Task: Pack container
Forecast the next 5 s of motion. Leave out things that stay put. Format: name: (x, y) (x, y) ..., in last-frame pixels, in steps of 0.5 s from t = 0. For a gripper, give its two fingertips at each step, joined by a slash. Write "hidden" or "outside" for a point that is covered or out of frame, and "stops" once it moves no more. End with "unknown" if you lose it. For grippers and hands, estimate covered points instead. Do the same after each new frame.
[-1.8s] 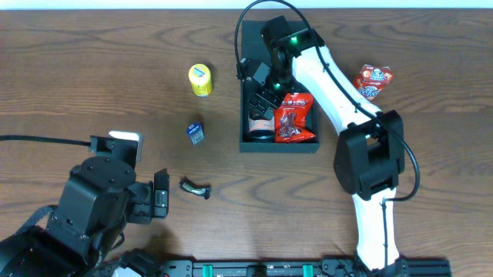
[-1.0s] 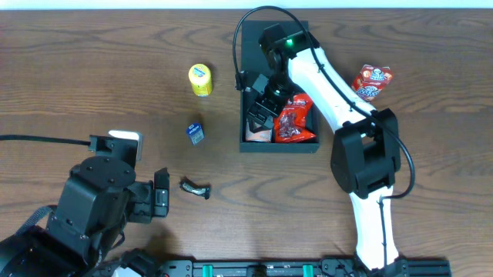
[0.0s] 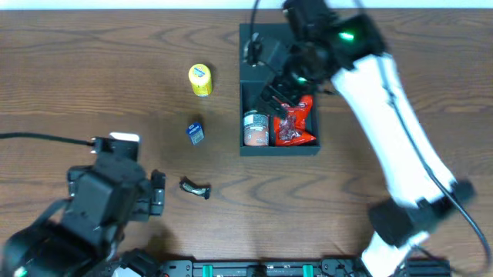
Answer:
robot's left gripper: (101, 168)/(153, 173) (135, 138)/(182, 141) (151, 106)/(189, 111) (177, 92)/(209, 98) (185, 76)/(216, 82) (186, 76)/(217, 81) (191, 77)/(212, 80) (193, 77)/(210, 79) (189, 73)/(208, 78) (238, 49)/(254, 67) (267, 84)/(271, 105)
robot's right gripper: (257, 109)/(278, 74) (303, 122)/(343, 91) (330, 161)/(378, 146) (342, 170)/(390, 166) (352, 164)/(402, 165) (354, 163)/(404, 164) (355, 163)/(405, 164) (354, 162)/(404, 163) (357, 161)/(407, 162) (371, 165)/(422, 175) (386, 167)/(437, 183)

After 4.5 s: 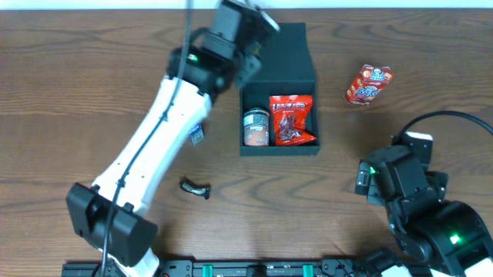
robot's left gripper: (234, 45)/(251, 62) (268, 83)/(272, 104) (261, 86)/(262, 105) (260, 83)/(260, 101) (260, 70)/(259, 103) (236, 31)/(257, 69) (164, 96)/(210, 122) (146, 121)/(192, 133) (139, 115)/(184, 121) (146, 111)/(189, 118) (147, 108)/(189, 116)
robot's right gripper: (370, 165)/(421, 174) (386, 167)/(437, 183) (387, 167)/(438, 184) (387, 167)/(437, 184) (387, 167)/(437, 184) (386, 166)/(436, 184) (379, 159)/(428, 176) (373, 160)/(417, 181) (355, 142)/(395, 160) (354, 132)/(392, 142) (358, 125)/(395, 131)

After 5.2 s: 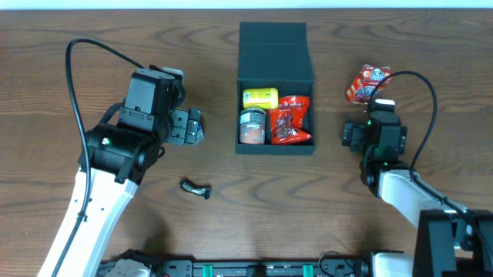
red Hello Panda pack: (369, 85) (369, 85) (369, 85) (369, 85) (369, 85) (369, 85) (370, 84) (371, 82) (371, 84) (379, 82) (380, 83)
robot's right gripper: (354, 123)/(391, 127) (351, 110)/(388, 112) (352, 102)/(388, 105) (352, 96)/(388, 99) (351, 93)/(387, 96) (351, 89)/(387, 91) (354, 89)/(384, 91) (357, 89)/(381, 91) (350, 90)/(386, 92) (361, 85)/(398, 90) (360, 80)/(396, 84)

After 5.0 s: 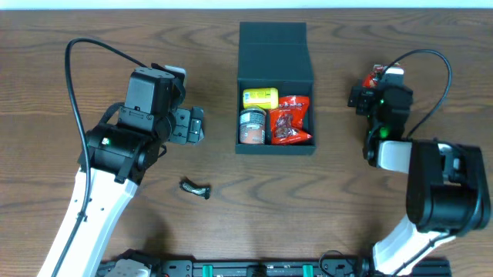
red Hello Panda pack: (380, 83) (381, 83) (381, 83) (382, 82) (382, 77) (361, 84) (337, 95) (318, 104) (299, 113) stops
robot's left gripper: (152, 106)/(194, 114) (152, 105)/(194, 114) (152, 105)/(194, 114) (152, 105)/(194, 114) (151, 105)/(194, 114) (148, 109)/(191, 117) (133, 121)/(177, 126) (131, 130)/(176, 135) (132, 130)/(177, 136) stops
robot's right gripper: (360, 80)/(396, 84) (360, 78)/(393, 82) (363, 79)/(390, 82) (366, 79)/(387, 81) (369, 80)/(381, 81) (350, 71)/(362, 71) (323, 88)/(334, 90) (291, 104)/(300, 107) (291, 114)/(300, 116) (289, 116)/(297, 118) (277, 118)/(313, 122)

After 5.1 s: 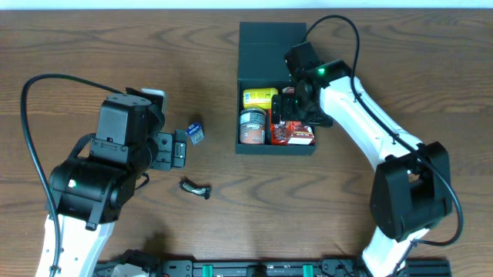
robot's left gripper: (135, 131)/(180, 137) (135, 133)/(180, 138) (135, 132)/(180, 137) (138, 131)/(182, 137) (138, 131)/(182, 137) (138, 131)/(182, 137) (138, 131)/(182, 137) (138, 131)/(182, 137) (138, 131)/(182, 137) (129, 147)/(172, 141) (164, 140)/(199, 134)
robot's right gripper: (277, 119)/(313, 122) (264, 107)/(300, 103) (279, 130)/(285, 126) (274, 131)/(282, 130) (272, 129)/(282, 131) (275, 99)/(280, 98) (275, 96)/(279, 101) (274, 96)/(281, 105) (278, 85)/(287, 86) (326, 117)/(364, 119) (324, 133)/(366, 129)

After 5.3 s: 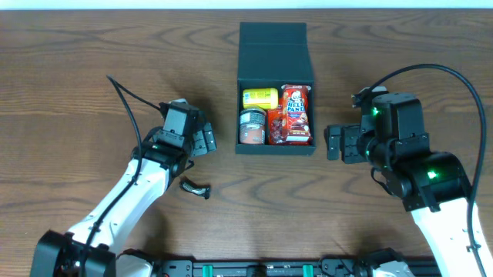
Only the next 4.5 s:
robot's left gripper: (174, 139)/(207, 132) (179, 140)/(210, 129) (181, 138)/(205, 129) (184, 136)/(202, 129) (187, 135)/(198, 130) (186, 136)/(198, 132) (207, 99)/(221, 97) (267, 111)/(280, 111) (271, 127)/(283, 129) (267, 125)/(280, 127)

